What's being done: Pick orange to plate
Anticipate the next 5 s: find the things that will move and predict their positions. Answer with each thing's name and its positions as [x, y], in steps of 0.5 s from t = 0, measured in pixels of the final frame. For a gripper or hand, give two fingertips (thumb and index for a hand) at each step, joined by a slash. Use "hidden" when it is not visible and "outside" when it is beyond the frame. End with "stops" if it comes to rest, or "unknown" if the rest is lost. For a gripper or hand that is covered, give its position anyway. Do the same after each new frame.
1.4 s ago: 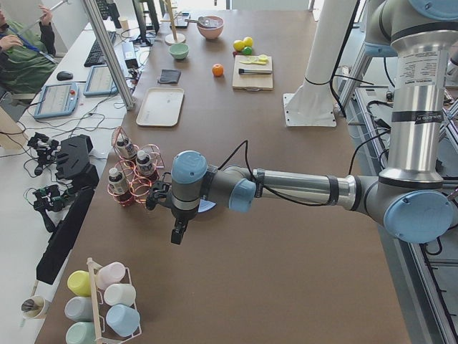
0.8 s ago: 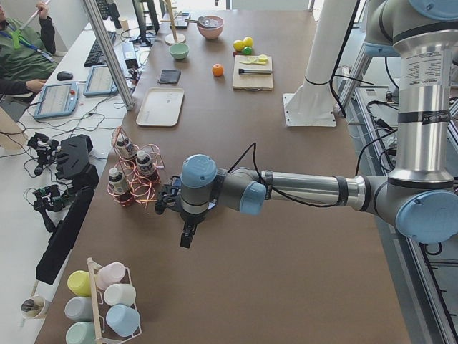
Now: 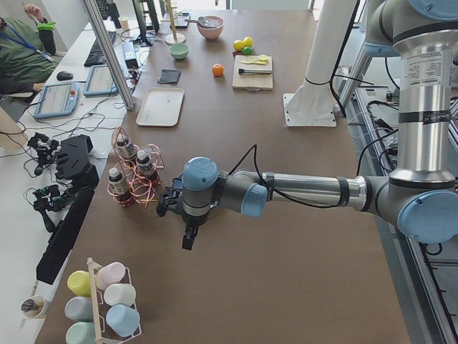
blue plate: [196, 190] [196, 190] [196, 190] [196, 190] [196, 190] [196, 190] [196, 190] [197, 189] [199, 187] [201, 184] [203, 177]
hand on the right: [29, 14]/[26, 10] [26, 12]/[23, 7] [24, 10]/[20, 5] [23, 8]/[20, 3] [28, 6]/[26, 2] [32, 5]/[32, 1] [36, 4]/[36, 1] [37, 4]/[38, 1] [39, 4]/[40, 1] stops
robot's left gripper: [189, 246]/[197, 221] [189, 246]/[197, 222] [190, 247]/[197, 223] [188, 246]/[196, 222] [187, 245]/[195, 221] [186, 240]/[196, 217] [172, 231]/[185, 211] [175, 219]/[187, 200] [189, 217]/[197, 198] [193, 215]/[200, 199] [194, 203]/[194, 201]
robot's right gripper: [217, 9]/[218, 4] [217, 8]/[218, 4] [217, 8]/[218, 4] [217, 8]/[217, 3] [217, 8]/[217, 3] [216, 8]/[217, 3] [212, 10]/[213, 5] [204, 17]/[206, 12] [202, 21]/[204, 16] [202, 25]/[204, 20] [201, 28]/[203, 23]

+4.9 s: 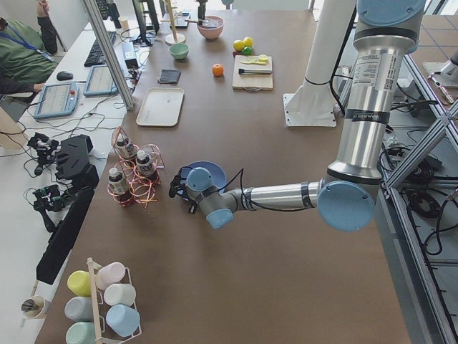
blue plate: [203, 182] [204, 159] [206, 137] [208, 114] [211, 110] [214, 106] [217, 103] stops
robot's left gripper: [195, 205]/[195, 203] [190, 189]/[190, 188] [192, 158]/[192, 157] [207, 129]/[207, 129] [220, 114]/[220, 114] [219, 115]/[219, 114] [218, 116]/[218, 114] [212, 117]/[212, 103] [201, 122]/[204, 107] stops
robot's right gripper: [201, 27]/[204, 23] [201, 29]/[203, 24] [201, 34]/[203, 28] [199, 40]/[202, 34] [200, 46]/[203, 40] [201, 47]/[204, 41] [202, 49]/[205, 43] [205, 54]/[207, 48] [210, 65]/[212, 58] [214, 72]/[215, 64] [216, 75]/[217, 67]

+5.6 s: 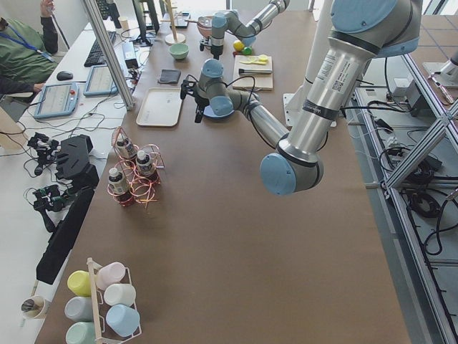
orange: hidden [218, 71] [222, 82] [220, 91] [218, 99] [219, 101] stops
robot's left gripper: [196, 123]/[199, 108] [187, 134]/[194, 119] [179, 153]/[190, 140] [178, 174]/[189, 159] [177, 179]/[187, 164] [177, 181]/[187, 165] [178, 181]/[187, 166] [179, 201]/[191, 185] [176, 228]/[189, 208] [185, 255]/[194, 230] [189, 262]/[197, 236]
robot's right gripper: [215, 76]/[216, 69] [214, 76]/[216, 70] [219, 88]/[220, 82] [217, 99]/[218, 92] [214, 105]/[216, 98] [216, 109]/[217, 101] [214, 107]/[217, 98] [211, 78]/[214, 69] [212, 41]/[214, 34] [216, 16]/[216, 9] [224, 10]/[224, 4]

